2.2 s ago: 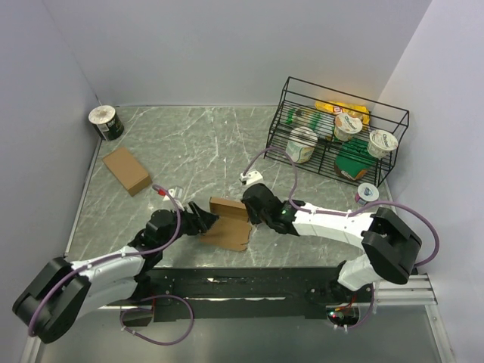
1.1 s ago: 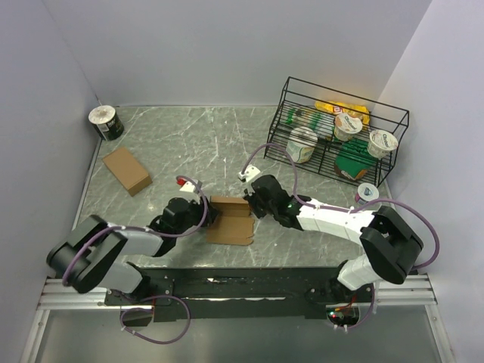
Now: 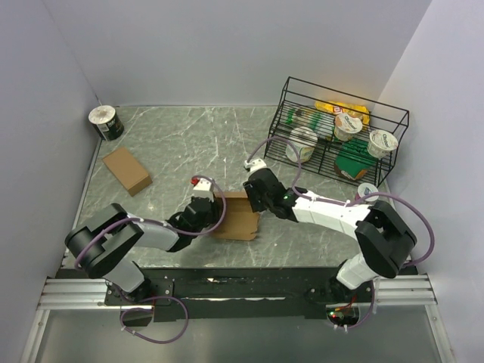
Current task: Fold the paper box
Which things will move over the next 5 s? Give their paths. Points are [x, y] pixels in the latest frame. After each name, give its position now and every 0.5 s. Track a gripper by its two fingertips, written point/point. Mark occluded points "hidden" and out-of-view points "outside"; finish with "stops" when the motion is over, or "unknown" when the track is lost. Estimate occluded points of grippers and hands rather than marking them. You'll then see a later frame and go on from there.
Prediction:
brown cardboard box with flaps: [236, 216] [239, 219] [238, 220] [235, 221] [233, 222] [230, 225] [227, 229] [227, 231] [227, 229] [231, 228] [238, 229]
robot's left gripper: [218, 205]/[219, 205] [221, 205]/[221, 205] [221, 206]/[221, 206] [220, 206]/[221, 206] [220, 206]/[220, 206] [224, 211]/[225, 211] [225, 213]/[226, 213] [227, 214]/[228, 214] [225, 212]/[226, 212] [225, 213]/[225, 213] [227, 216]/[227, 216]
robot's right gripper: [251, 202]/[258, 199] [265, 193]/[282, 184] [270, 208]/[284, 201] [261, 211]/[272, 205] [259, 213]/[269, 207] [256, 222]/[266, 214] [253, 231]/[262, 220] [249, 234]/[258, 222] [244, 234]/[254, 222] [245, 229]/[253, 220] [248, 219]/[255, 213]

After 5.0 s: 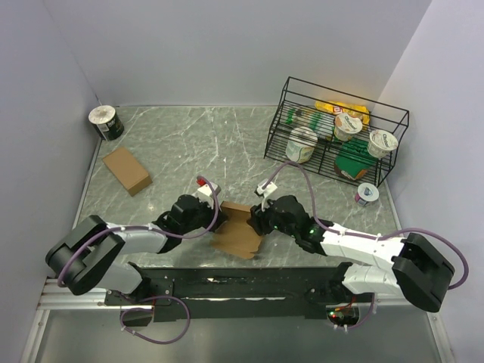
robot's right gripper: [247, 220]/[255, 213] [251, 214]/[256, 210] [250, 213]/[255, 210] [252, 213]/[260, 210] [252, 213]/[256, 211] [247, 217]/[263, 210] [271, 209]/[282, 205] [259, 219]/[269, 213] [253, 219]/[261, 213] [252, 214]/[259, 209] [250, 211]/[259, 206]

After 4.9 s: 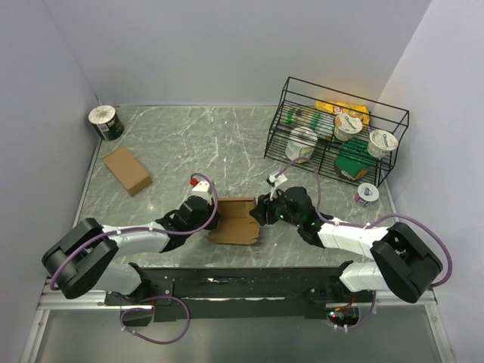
brown cardboard box with flaps: [234, 221] [236, 220] [237, 219] [239, 219] [241, 217] [241, 216] [241, 215] [248, 219] [250, 222] [247, 222] [244, 220]
robot's left gripper: [219, 215]/[219, 215] [219, 215]/[219, 215] [218, 216]/[219, 216] [217, 216]/[218, 216] [219, 213]/[219, 213] [218, 211]/[218, 211] [219, 207]/[219, 207] [220, 206]/[222, 207] [215, 208]/[230, 210] [221, 210]/[229, 212] [225, 207]/[226, 207]
robot's right gripper: [250, 211]/[258, 206] [248, 211]/[258, 205] [252, 206]/[255, 204] [254, 204]/[255, 204] [257, 203]/[258, 203] [258, 203]/[259, 203] [261, 202]/[262, 202] [263, 202]/[264, 202] [267, 208]/[268, 208] [262, 209]/[263, 209] [263, 207]/[264, 207]

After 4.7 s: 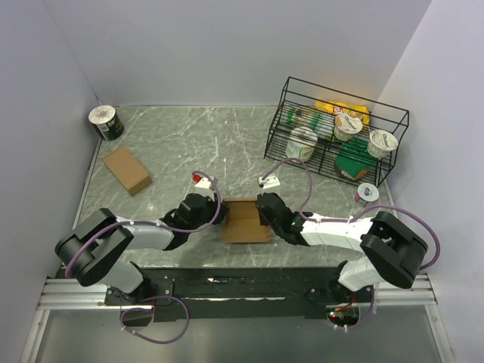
brown cardboard box with flaps: [246, 221] [242, 220] [239, 220] [240, 221] [238, 219] [234, 217] [228, 216] [226, 218] [227, 219] stops
robot's left gripper: [225, 207]/[227, 208] [222, 207]/[223, 207] [217, 206]/[218, 206] [218, 206]/[219, 206] [217, 204]/[217, 204] [217, 203]/[217, 203] [207, 204]/[207, 204] stops
robot's right gripper: [262, 209]/[263, 209] [261, 208]/[262, 208] [258, 207]/[259, 207] [260, 210]/[261, 209] [258, 206]/[259, 205] [256, 207]/[273, 205] [257, 209]/[277, 205] [245, 208]/[263, 204] [240, 205]/[255, 201] [246, 203]/[248, 203] [248, 202]/[248, 202]

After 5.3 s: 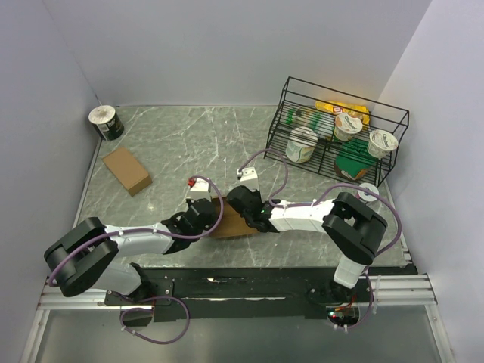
brown cardboard box with flaps: [230, 216] [232, 217] [234, 220] [235, 230] [238, 236] [238, 234] [237, 234] [239, 231] [246, 225] stops
robot's left gripper: [209, 205]/[210, 205] [211, 204]/[212, 204] [216, 204]/[216, 204] [228, 210]/[231, 212] [235, 204]/[249, 215] [219, 199]/[236, 211] [196, 194]/[214, 196] [195, 194]/[212, 196] [192, 192]/[210, 193] [193, 199]/[210, 199] [199, 228]/[216, 225]
robot's right gripper: [249, 201]/[249, 201] [249, 203]/[254, 201] [239, 208]/[256, 203] [249, 211]/[267, 203] [257, 209]/[273, 201] [251, 220]/[265, 209] [244, 218]/[257, 209] [248, 219]/[254, 215] [260, 223]/[266, 222] [246, 216]/[260, 218] [265, 210]/[280, 213]

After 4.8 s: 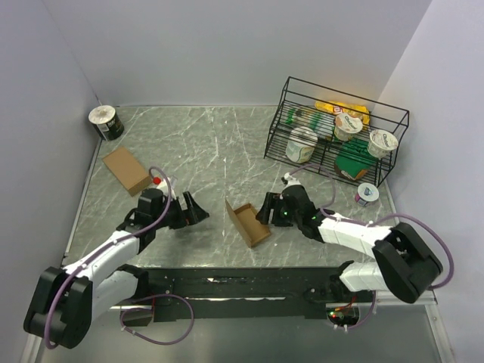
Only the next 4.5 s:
brown cardboard box with flaps: [249, 223] [250, 223] [237, 212] stops
robot's left gripper: [190, 218]/[207, 214] [216, 219]/[231, 218] [216, 189]/[231, 187] [200, 180]/[217, 179] [228, 187]/[243, 191] [243, 183]/[252, 190] [230, 157]/[242, 163] [182, 144]/[202, 148] [195, 188]/[208, 196] [209, 197]/[219, 205]
robot's right gripper: [257, 216]/[273, 217] [269, 213]/[285, 214] [255, 231]/[271, 229] [262, 224]/[276, 222] [243, 233]/[257, 229] [225, 232]/[238, 224] [222, 221]/[238, 210] [258, 197]/[271, 188] [253, 202]/[264, 192] [251, 200]/[260, 192]

